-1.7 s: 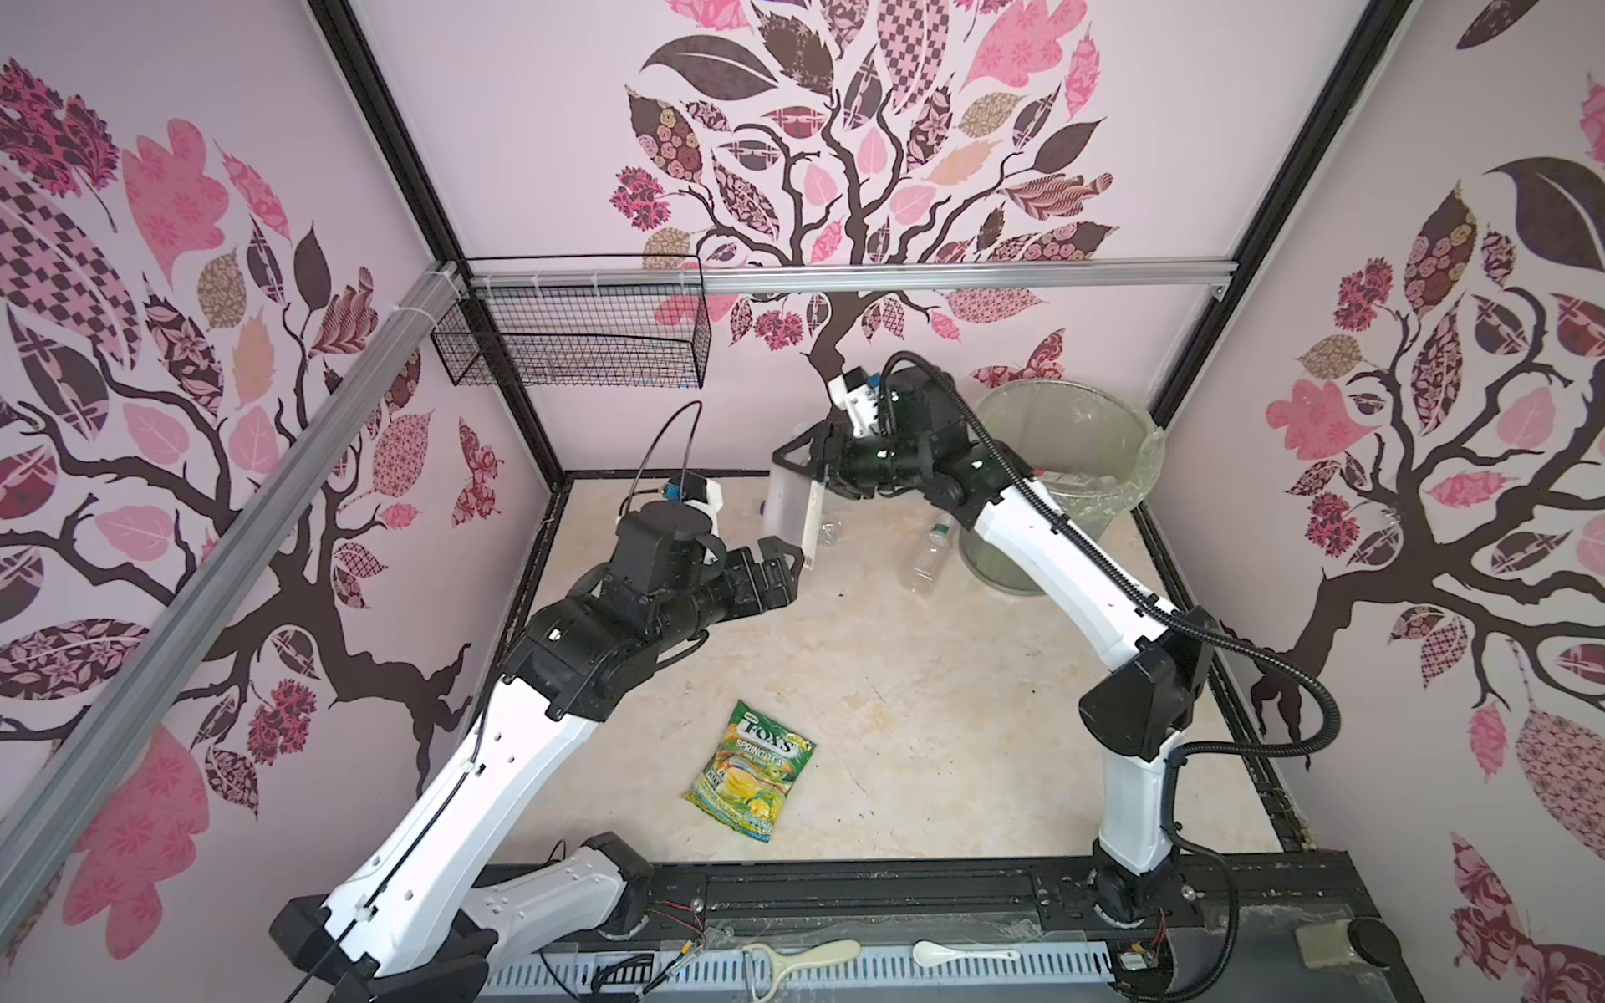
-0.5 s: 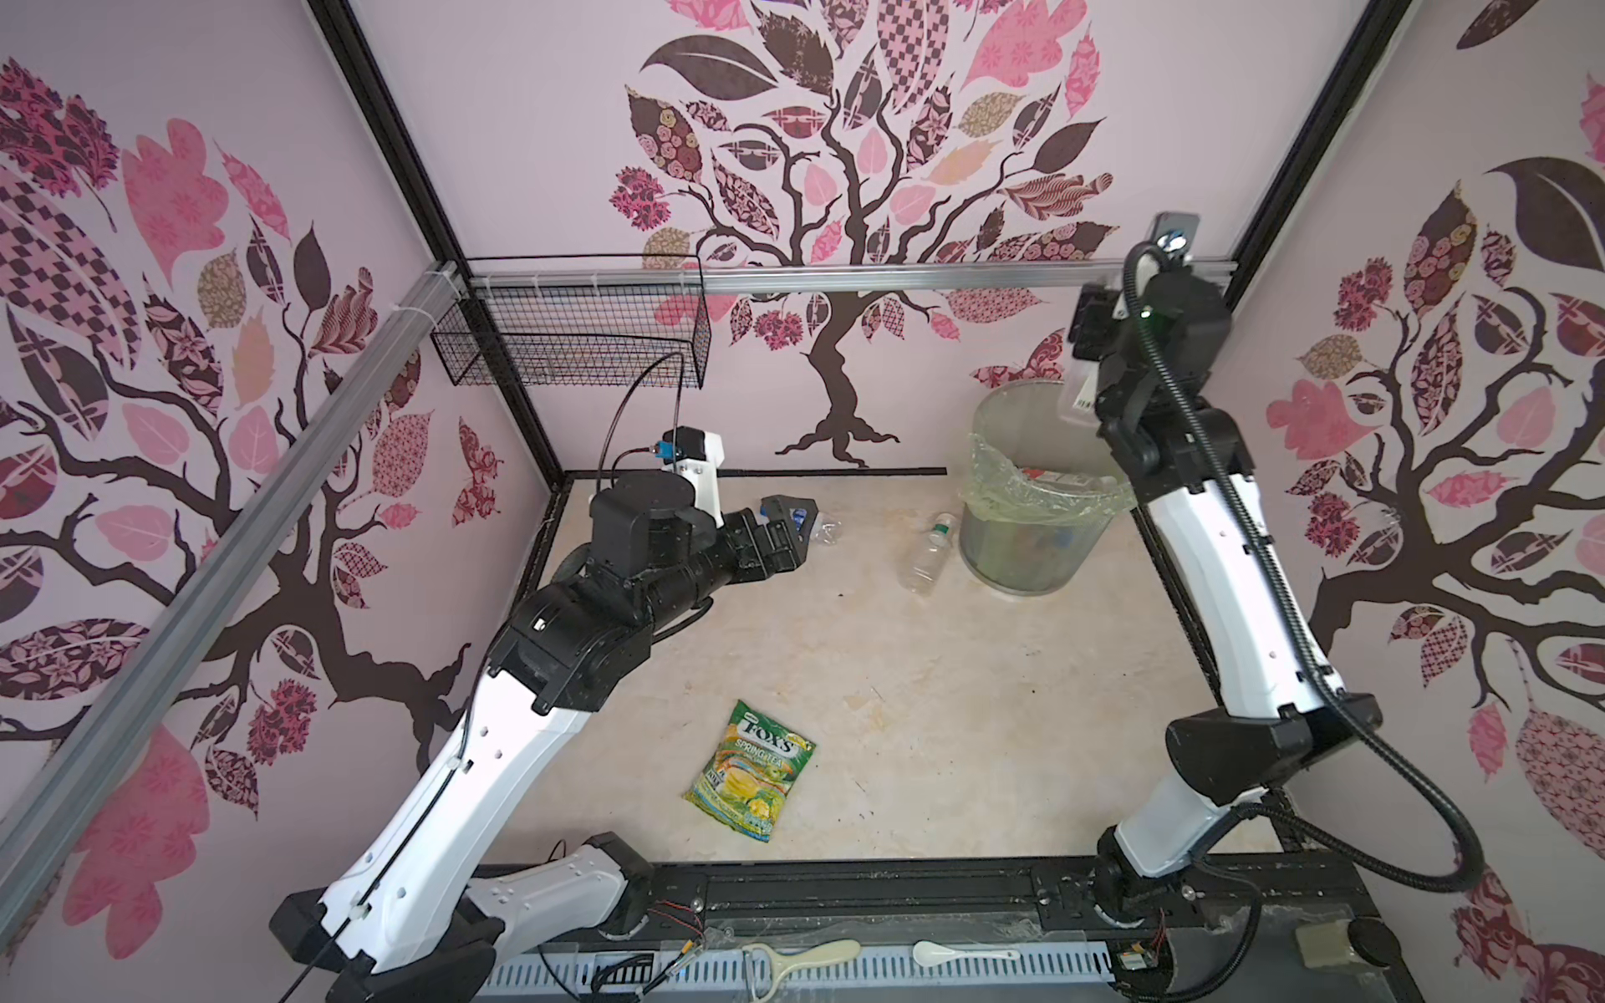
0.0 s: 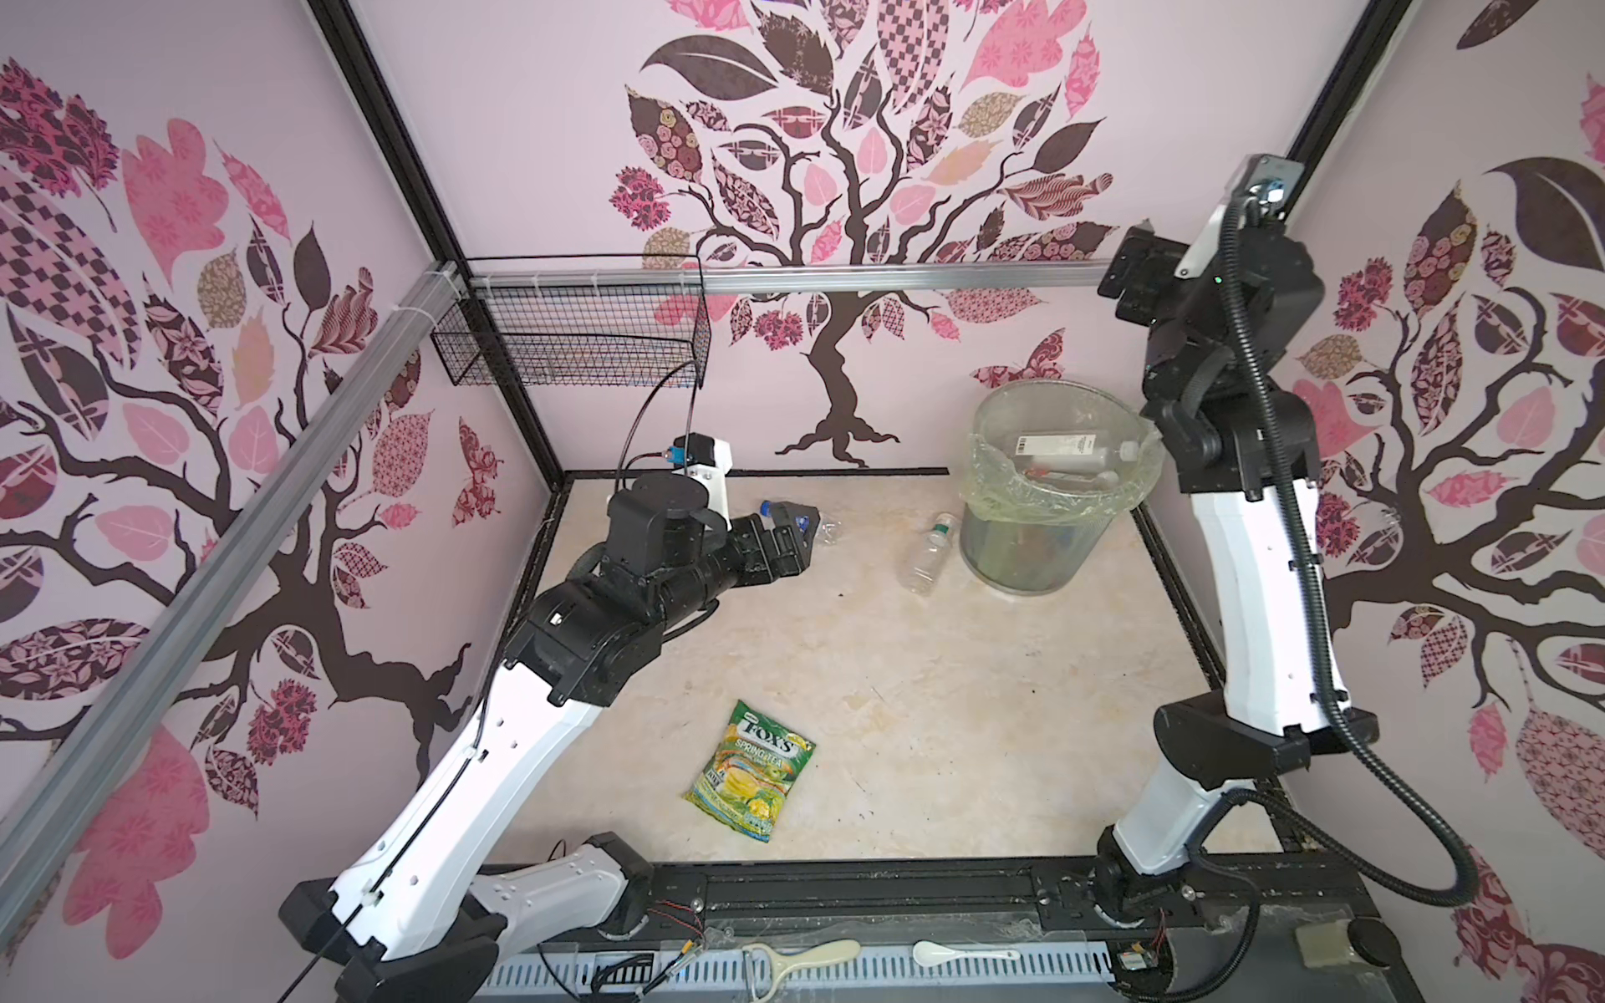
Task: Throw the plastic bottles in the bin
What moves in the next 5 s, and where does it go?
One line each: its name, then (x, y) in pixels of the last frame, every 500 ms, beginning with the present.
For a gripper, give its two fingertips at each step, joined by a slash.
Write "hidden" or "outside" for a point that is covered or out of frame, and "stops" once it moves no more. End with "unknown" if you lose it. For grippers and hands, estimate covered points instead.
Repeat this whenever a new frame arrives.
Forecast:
Pepsi bottle with blue cap: (807, 524) (807, 524) (807, 524) (807, 522) (803, 520) (806, 519) (811, 529) (815, 534) (816, 551) (817, 572) (818, 584)
robot's left gripper: (752, 528)/(819, 516) (723, 539)/(777, 501) (759, 516)/(789, 471) (775, 537)/(798, 493) (779, 532)/(801, 493) (799, 534)/(822, 503) (810, 546)/(829, 526) (815, 561)/(840, 543) (804, 615)/(836, 613) (804, 629)/(837, 635) (804, 627)/(837, 632)
robot's right gripper: (1138, 228)/(1238, 252) (924, 407)/(996, 413) (884, 499)/(949, 498) (890, 511)/(956, 505) (901, 502)/(967, 495) (911, 522)/(978, 514) (938, 520)/(1008, 516) (938, 533)/(1002, 540) (880, 496)/(931, 516) (827, 516)/(865, 538) (820, 536)/(848, 553)

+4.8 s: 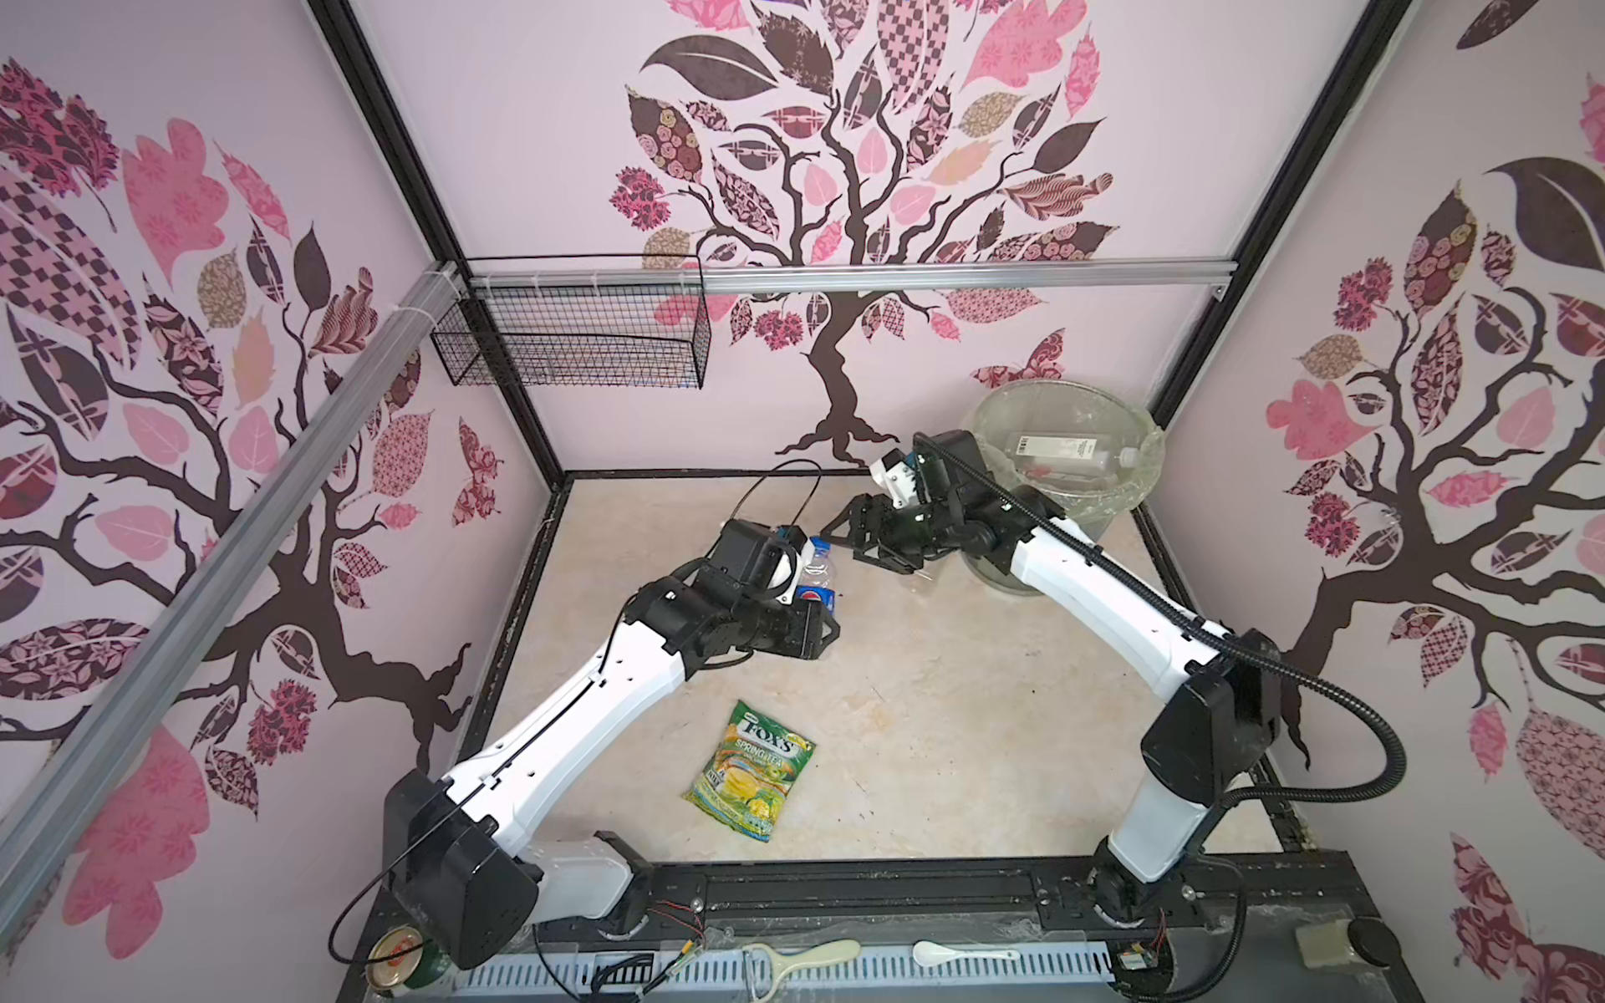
Pepsi bottle with blue cap: (818, 584) (819, 584) (820, 584) (828, 562) (976, 394) (1145, 311) (1132, 333) (1018, 434) stops
robot's left gripper: (803, 628)/(836, 634) (803, 629)/(836, 634) (806, 629)/(839, 633) (797, 622)/(852, 626) (828, 500)/(890, 487) (841, 499)/(901, 481) (837, 516)/(896, 499) (836, 524)/(894, 503) (859, 555)/(913, 536) (868, 550)/(917, 536) (876, 553)/(926, 543)
robot's right gripper: (821, 536)/(853, 554) (812, 544)/(836, 559) (808, 550)/(822, 558) (828, 513)/(840, 522) (990, 341)/(1005, 352) (1189, 239)/(1216, 250) (1083, 334)/(1135, 358) (1093, 307)/(1156, 346) (1018, 457)/(1072, 491) (1016, 512)/(1074, 542) (1024, 528)/(1084, 557)

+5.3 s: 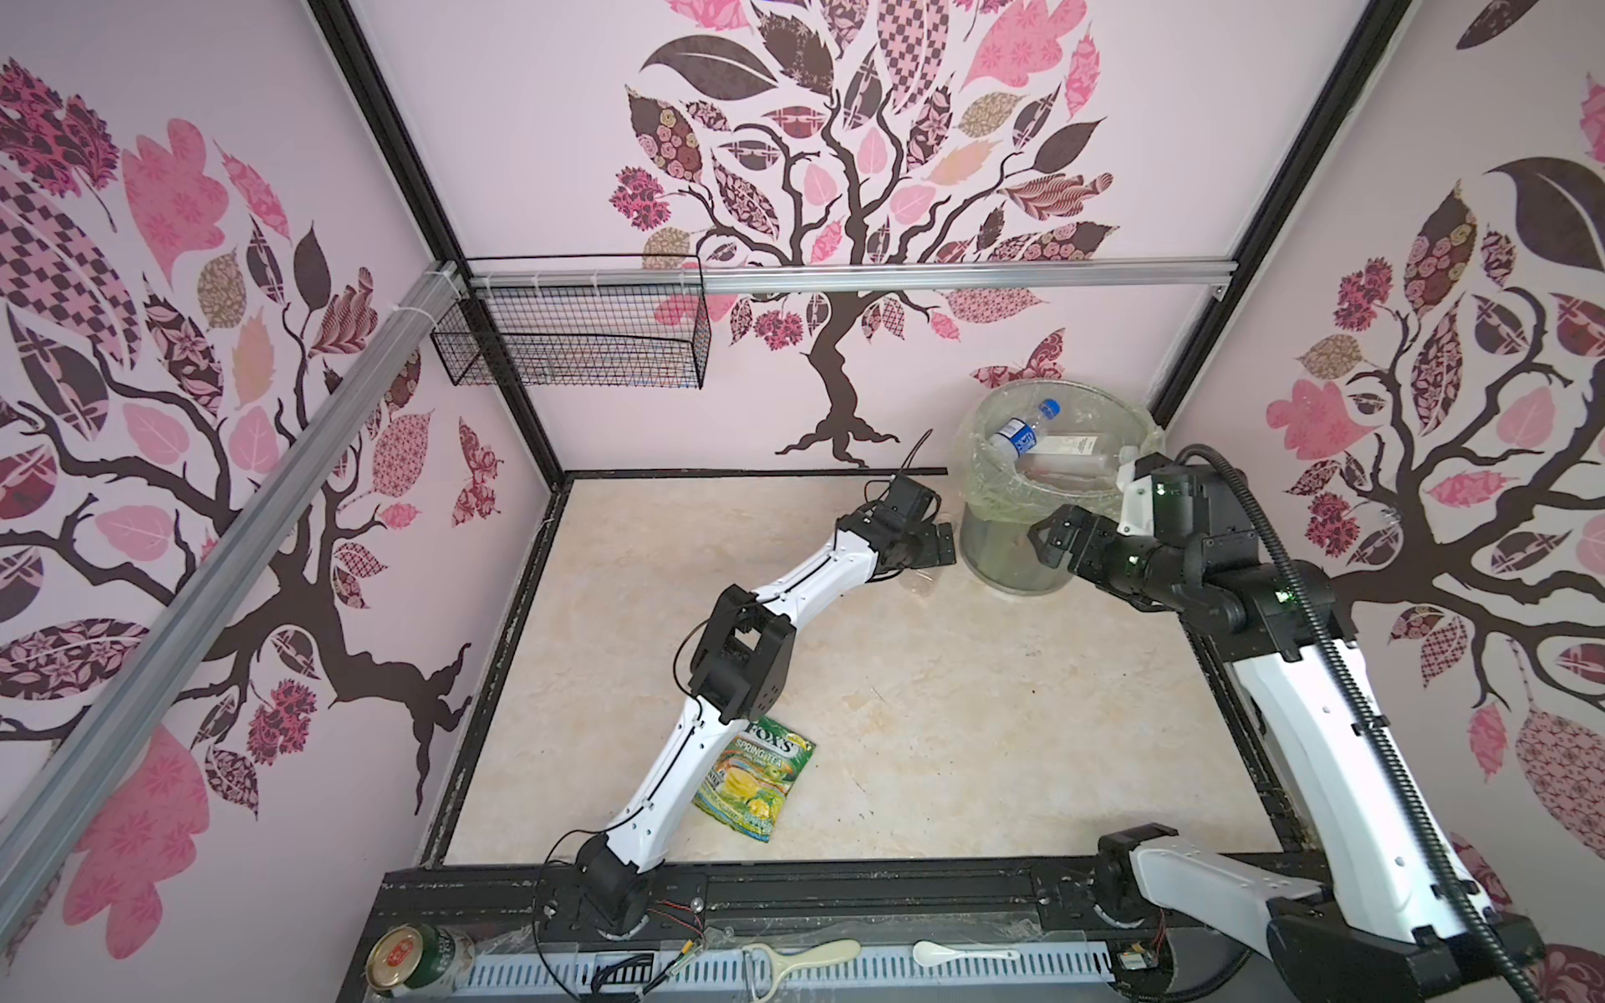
clear bottle with green cap: (928, 554) hidden hidden hidden (873, 552) (833, 564) (815, 575) (811, 581) (812, 583) (867, 521) (1105, 367)
robot's left gripper: (897, 554)/(948, 546) (888, 574)/(940, 569) (908, 569)/(946, 565) (896, 586)/(926, 577) (866, 583)/(895, 570) (819, 592)/(848, 578) (801, 613)/(830, 601) (800, 613)/(829, 601) (796, 615)/(830, 601) (793, 578)/(843, 552) (832, 491)/(876, 452)
robot's right gripper: (1029, 532)/(1091, 561) (1040, 541)/(1104, 570) (1040, 543)/(1104, 571) (1021, 541)/(1081, 568) (980, 560)/(1035, 585) (930, 560)/(978, 587) (840, 518)/(877, 554) (791, 511)/(814, 540) (792, 532)/(807, 548) (847, 467)/(864, 483) (1154, 279)/(1172, 302)

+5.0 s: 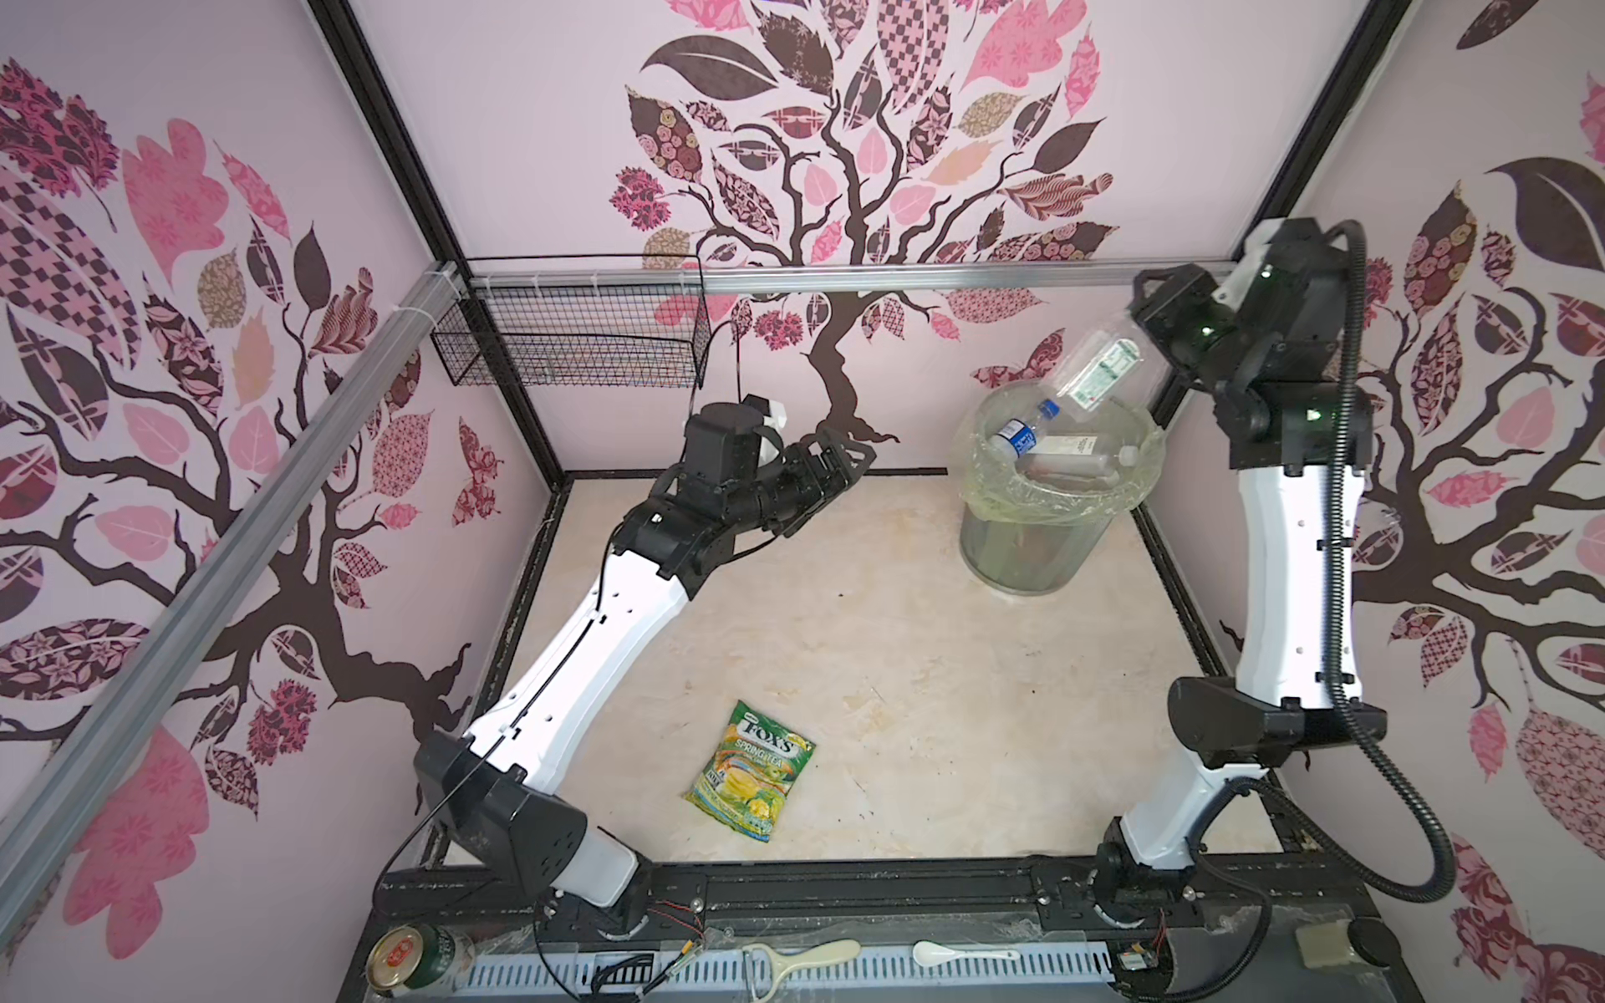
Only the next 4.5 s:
clear bottle with green cap: (1101, 369) (1167, 338) (1059, 406) (1011, 436) stops
robot's left gripper: (829, 493)/(873, 455) (841, 488)/(883, 449) (840, 488)/(883, 449) (820, 493)/(866, 457) (701, 501)/(757, 473) (571, 628)/(637, 601) (596, 639)/(655, 623) (605, 615)/(664, 602) stops
robot's right gripper: (1133, 277)/(1151, 300) (1229, 245)/(1253, 267) (1097, 328)/(1146, 370) (1130, 336)/(1184, 381) (914, 505)/(975, 503) (975, 622)/(1037, 619) (1028, 625)/(1092, 626) (1026, 605)/(1090, 611) stops

